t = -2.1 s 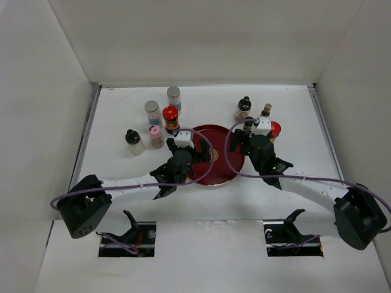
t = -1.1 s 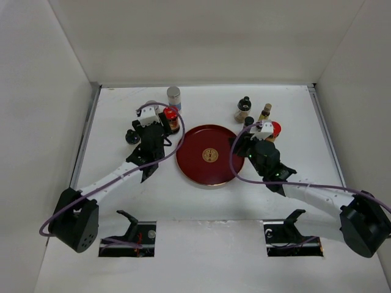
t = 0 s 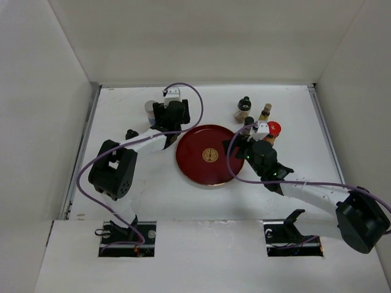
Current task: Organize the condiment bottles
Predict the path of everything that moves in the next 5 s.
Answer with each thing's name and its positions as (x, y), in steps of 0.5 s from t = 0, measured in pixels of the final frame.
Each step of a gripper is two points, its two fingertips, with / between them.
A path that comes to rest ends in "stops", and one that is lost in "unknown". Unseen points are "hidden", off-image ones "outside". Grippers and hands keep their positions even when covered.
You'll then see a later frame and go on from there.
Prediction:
red-lidded sauce jar: hidden hidden (188, 115) (204, 125) (206, 128) stops
red-lidded sauce jar: (272, 134) (272, 134) (272, 134) (271, 134) (270, 134) (269, 134) (268, 136) hidden (265, 140) (242, 139) (224, 126)
robot's left gripper: (162, 115)/(181, 113) (164, 117)/(178, 116) (180, 109)/(196, 109) (196, 125)/(211, 127) (197, 119)/(218, 122) (172, 114)/(196, 114) (183, 147)/(200, 149) (187, 146)/(202, 149) (183, 144)/(201, 146) (170, 139)/(190, 138) (164, 142)/(184, 140)
robot's right gripper: (223, 141)/(238, 141) (223, 141)/(238, 141) (230, 139)/(243, 139) (249, 133)/(256, 135) (248, 131)/(263, 136) (268, 128)/(284, 136) (262, 130)/(280, 137) (263, 131)/(278, 135) (265, 134)/(280, 138) (233, 133)/(248, 133) (218, 124)/(232, 125)

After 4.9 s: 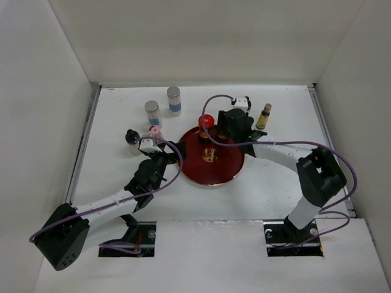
silver-lidded shaker with blue label: (174, 101) (174, 101) (174, 101) hidden hidden hidden hidden (192, 134) (194, 136) stops
robot's left gripper: (164, 142)/(184, 140) (164, 144)/(184, 142) (173, 118)/(178, 117) (166, 97)/(187, 94) (163, 94)/(182, 94) (167, 93)/(179, 93) (168, 93)/(181, 94) (180, 112)/(194, 114) (186, 124)/(199, 126) (183, 125)/(204, 128) (170, 129)/(192, 130)
robot's right gripper: (219, 125)/(233, 126) (215, 117)/(233, 118) (238, 106)/(243, 106) (236, 132)/(248, 133) (234, 132)/(247, 133) (233, 132)/(247, 133) (234, 133)/(247, 134) (235, 132)/(248, 133) (235, 134)/(249, 134) (238, 133)/(248, 134) (242, 134)/(254, 136)

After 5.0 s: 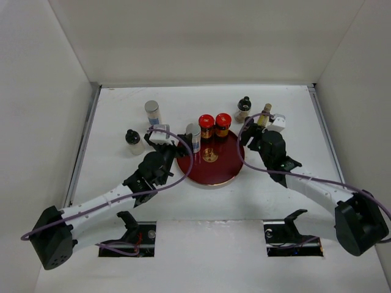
small black-capped spice jar: (247, 126) (247, 126) (247, 126) (245, 131) (237, 140) (235, 143) stops
robot's left gripper: (169, 133)/(191, 134) (170, 146)/(191, 148) (169, 147)/(189, 147) (167, 147)/(187, 146) (158, 146)/(179, 143) (141, 137)/(163, 129) (143, 127)/(163, 120) (142, 111)/(162, 104) (142, 106)/(157, 101) (146, 108)/(158, 104) (146, 89)/(160, 85)
robot's right gripper: (242, 132)/(256, 135) (245, 119)/(259, 122) (245, 119)/(253, 121) (244, 115)/(253, 116) (234, 135)/(242, 136) (226, 137)/(240, 137) (228, 132)/(246, 133) stops

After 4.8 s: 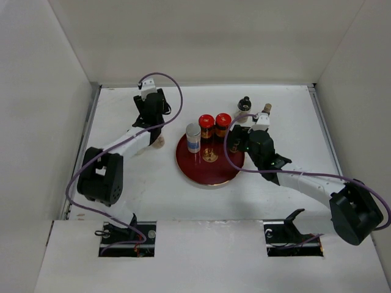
slim yellow-labelled bottle: (264, 117) (264, 117) (264, 117) (264, 117) (264, 117) (264, 117) (265, 119) (240, 131) (214, 144) (211, 145) (210, 145)
robot's left gripper: (147, 105)/(159, 101) (156, 105)/(171, 102) (176, 132)/(190, 133) (179, 143)/(193, 144) (177, 143)/(199, 145) (173, 146)/(194, 148) (173, 145)/(194, 147) (171, 144)/(192, 145) (163, 141)/(184, 140) stops
robot's right gripper: (228, 135)/(245, 135) (228, 135)/(246, 136) (231, 132)/(248, 134) (246, 130)/(250, 130) (266, 108)/(282, 115) (266, 105)/(277, 109) (268, 107)/(274, 109) (258, 102)/(264, 103) (214, 130)/(220, 129) (208, 130)/(214, 129) (213, 117)/(222, 115)

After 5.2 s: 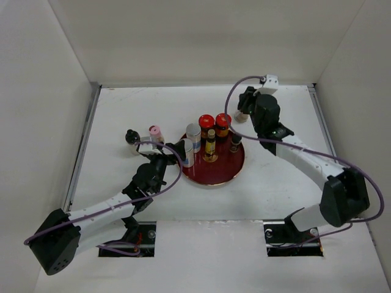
black-topped jar of brown spice: (243, 110) (243, 110) (243, 110) (241, 120) (226, 153) (228, 158) (233, 157) stops
robot's left gripper: (162, 142)/(183, 140) (159, 142)/(179, 140) (159, 143)/(179, 141) (159, 142)/(179, 140) (157, 142)/(177, 139) (152, 142)/(173, 137) (146, 144)/(167, 138) (144, 137)/(165, 129) (124, 140)/(144, 130) (121, 144)/(139, 135) (124, 140)/(135, 133)
robot's right gripper: (239, 95)/(247, 96) (238, 101)/(254, 103) (239, 104)/(251, 106) (249, 100)/(263, 102) (225, 144)/(238, 142) (224, 152)/(237, 151) (226, 147)/(246, 146) (236, 132)/(240, 132) (217, 135)/(233, 133) (210, 142)/(226, 139) (208, 143)/(224, 140)

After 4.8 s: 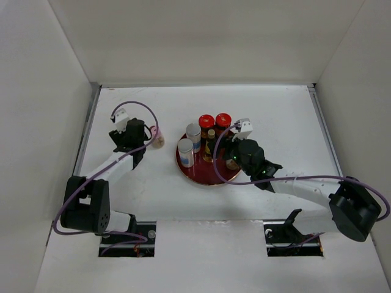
black-topped jar of white powder: hidden hidden (193, 137) hidden hidden (203, 164) (203, 164) (203, 164) (203, 164) (203, 164) hidden
pink-capped spice jar: (156, 137) (156, 137) (156, 137) (156, 137) (156, 137) (156, 137) hidden hidden (173, 117) (215, 139) hidden
robot's left gripper: (123, 141)/(136, 133) (129, 131)/(143, 125) (179, 129)/(196, 133) (204, 148)/(218, 154) (197, 156)/(214, 162) (193, 127)/(211, 130) (144, 124)/(164, 118) (146, 131)/(159, 127) (155, 112)/(166, 109) (209, 128)/(220, 130) (215, 141)/(226, 144)
robot's right gripper: (208, 143)/(224, 140) (210, 142)/(227, 139) (231, 134)/(244, 134) (255, 129)/(263, 132) (252, 130)/(261, 134) (251, 131)/(260, 134) (246, 133)/(256, 136) (244, 133)/(256, 136) (243, 133)/(255, 136) (249, 130)/(261, 134) (249, 130)/(261, 134)

